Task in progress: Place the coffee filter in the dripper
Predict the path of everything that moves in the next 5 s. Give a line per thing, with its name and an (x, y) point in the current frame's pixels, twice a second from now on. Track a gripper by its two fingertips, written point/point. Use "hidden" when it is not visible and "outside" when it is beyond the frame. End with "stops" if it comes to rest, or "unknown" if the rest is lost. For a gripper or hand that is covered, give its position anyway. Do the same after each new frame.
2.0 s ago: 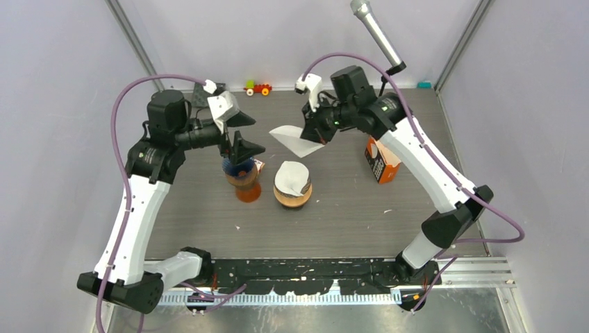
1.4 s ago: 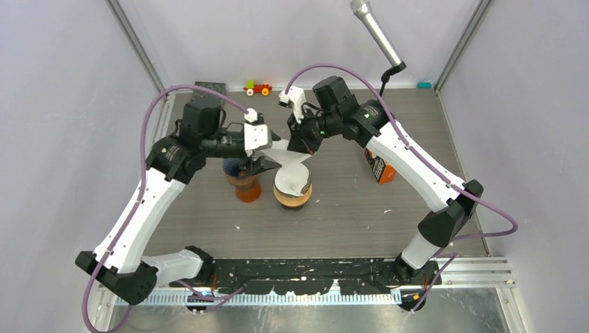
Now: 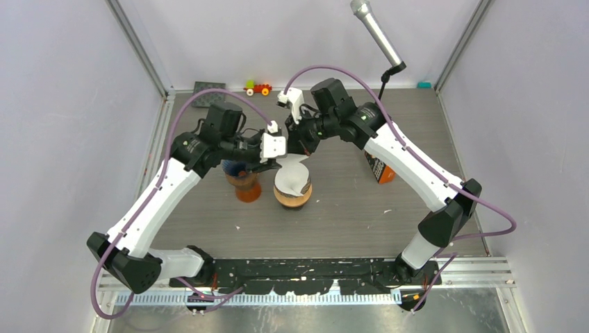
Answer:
white paper coffee filter: (283, 154) (280, 153) (272, 151) (260, 150) (250, 149) (248, 150) (245, 152) (243, 153) stops
robot's left gripper: (283, 155)/(283, 166) (283, 161)/(283, 165) (277, 166)/(277, 166) (261, 164)/(261, 165) (252, 166)/(252, 166) (241, 165)/(241, 165) (239, 168)/(239, 168) (236, 163)/(238, 173) (236, 168)/(237, 181) (236, 169)/(237, 183) (238, 174)/(239, 187)
robot's right gripper: (286, 151)/(286, 151) (285, 151)/(285, 151) (273, 145)/(273, 145) (264, 144)/(264, 144) (252, 145)/(252, 145) (241, 148)/(241, 148) (241, 150)/(241, 150) (241, 151)/(241, 151) (241, 154)/(242, 152) (242, 157)/(249, 147) (244, 161)/(252, 149)

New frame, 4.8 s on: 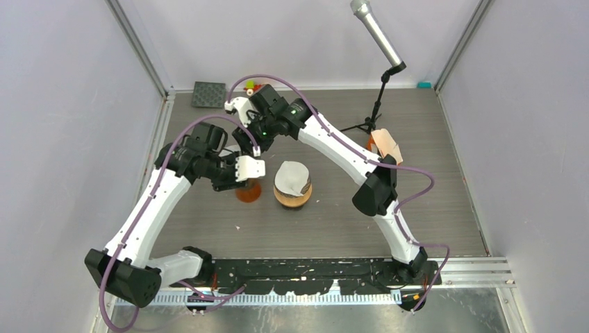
robot's left gripper: (238, 172)/(238, 185) (239, 175)/(239, 187) (240, 176)/(239, 189) (240, 175)/(240, 189) (239, 166)/(239, 185) (234, 158)/(237, 179) (217, 140)/(230, 162) (202, 138)/(226, 151) (206, 148)/(228, 159) (206, 156)/(229, 163) (208, 159)/(229, 165)
robot's right gripper: (244, 160)/(252, 148) (244, 162)/(252, 151) (245, 164)/(253, 153) (244, 165)/(254, 151) (242, 162)/(254, 147) (241, 157)/(254, 142) (244, 152)/(259, 139) (246, 154)/(262, 144) (248, 158)/(263, 149) (249, 160)/(264, 152) (249, 162)/(264, 155)

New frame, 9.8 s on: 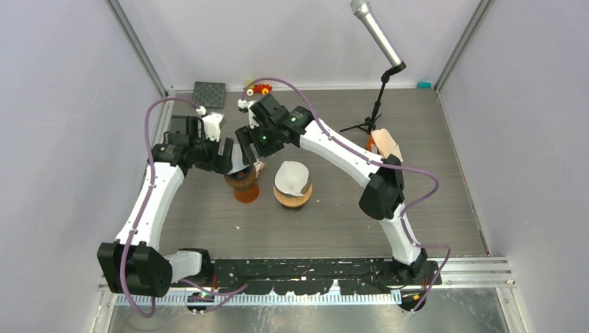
robot's left gripper: (209, 160)/(231, 166) (214, 164)/(235, 170) (213, 162)/(234, 168) (211, 161)/(233, 167) (211, 157)/(233, 164) (208, 149)/(231, 155) (205, 125)/(231, 132) (211, 108)/(238, 114) (213, 101)/(240, 107) (213, 103)/(239, 111) (213, 106)/(240, 114)
robot's right gripper: (245, 164)/(262, 155) (245, 167)/(262, 159) (245, 166)/(262, 157) (244, 164)/(262, 156) (242, 163)/(259, 156) (242, 157)/(259, 150) (273, 123)/(292, 114) (341, 124)/(364, 119) (361, 112)/(388, 107) stops

